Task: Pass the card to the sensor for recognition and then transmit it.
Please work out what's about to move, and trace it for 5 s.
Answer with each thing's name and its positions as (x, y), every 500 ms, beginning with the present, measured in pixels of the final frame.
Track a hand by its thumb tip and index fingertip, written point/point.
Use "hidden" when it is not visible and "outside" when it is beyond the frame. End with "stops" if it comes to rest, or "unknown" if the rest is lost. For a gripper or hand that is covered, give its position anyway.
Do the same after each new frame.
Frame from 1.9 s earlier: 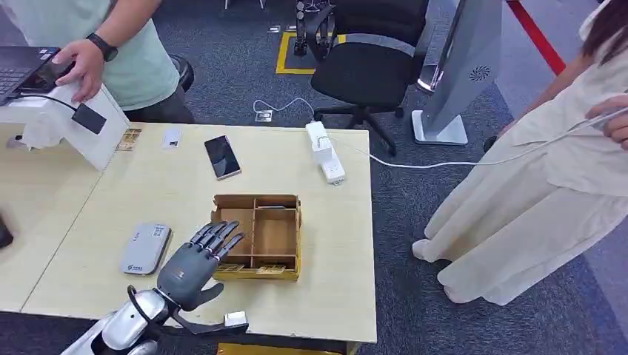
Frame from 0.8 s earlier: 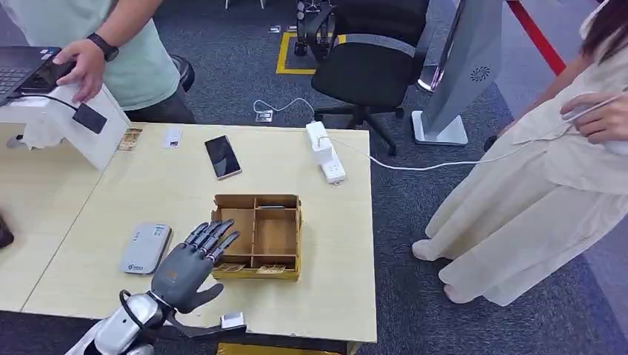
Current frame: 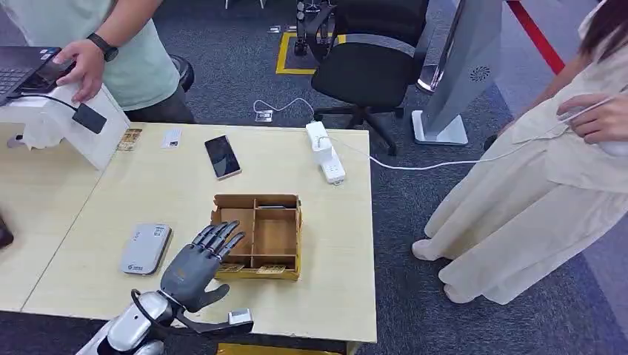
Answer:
grey robot hand: (228, 286)/(244, 234) (228, 286)/(244, 234) (229, 275)/(240, 251) (230, 268)/(238, 259) (233, 269)/(243, 252) (236, 280)/(254, 228) (235, 280)/(253, 228) (236, 280)/(254, 228) (244, 285)/(263, 234) (260, 282)/(278, 231) (270, 282)/(289, 230)
human hand on the right: (567, 102)/(558, 113) (572, 98)/(564, 109) (571, 97)/(562, 108) (569, 97)/(560, 107) (568, 96)/(558, 106) (574, 97)/(564, 108) (576, 97)/(567, 108) (575, 94)/(566, 104) (572, 82)/(561, 90) (566, 72)/(556, 81) (562, 72)/(550, 83)

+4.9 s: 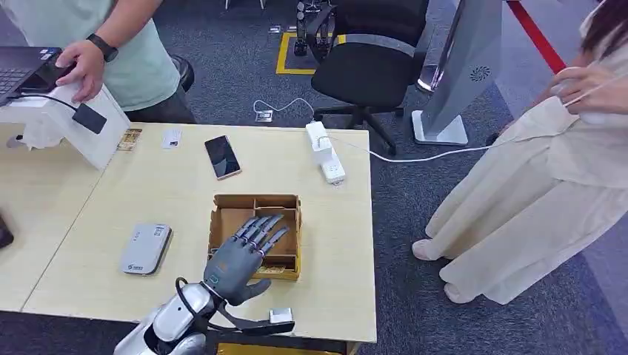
yellow printed card: (272, 270) (272, 270) (272, 270) (272, 270) (272, 270) (272, 270) (271, 273) (274, 269) (278, 272) (251, 285) (218, 297)
grey robot hand: (269, 280)/(287, 228) (274, 286)/(295, 235) (276, 286)/(298, 236) (270, 281)/(292, 232) (264, 281)/(286, 238) (262, 281)/(280, 250) (262, 274)/(272, 260) (265, 268)/(272, 260) (269, 265)/(277, 257) (244, 273)/(253, 266) (212, 283)/(222, 278)
human hand with wristwatch on the left: (57, 65)/(57, 83) (57, 65)/(57, 83) (57, 65)/(57, 83) (57, 65)/(57, 83) (57, 65)/(57, 83) (57, 65)/(57, 83) (57, 65)/(57, 83) (57, 65)/(57, 83) (56, 65)/(57, 83) (72, 71)/(77, 90) (114, 79)/(121, 101)
human hand on the right: (563, 72)/(551, 82) (559, 75)/(547, 85) (557, 77)/(544, 88) (559, 82)/(548, 94) (564, 88)/(553, 100) (569, 87)/(559, 98) (569, 78)/(559, 90) (567, 65)/(555, 77) (576, 67)/(565, 80) (599, 84)/(589, 95) (621, 80)/(613, 91)

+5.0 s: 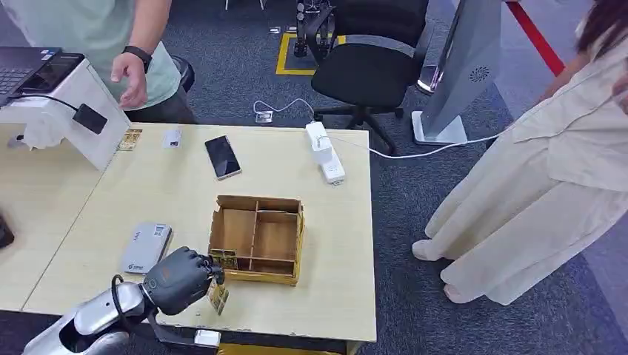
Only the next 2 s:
yellow printed card: (218, 297) (169, 300) (173, 252) (177, 204) (181, 166)
grey robot hand: (212, 283)/(222, 278) (161, 287)/(173, 280) (162, 245)/(172, 236) (162, 202)/(171, 191) (163, 168)/(170, 155)
human hand with wristwatch on the left: (114, 79)/(121, 101) (128, 85)/(132, 105) (151, 96)/(159, 116) (174, 107)/(186, 128) (192, 116)/(207, 137)
human hand on the right: (621, 80)/(613, 91) (568, 40)/(553, 54) (527, 28)/(513, 43) (487, 16)/(472, 32) (454, 6)/(440, 23)

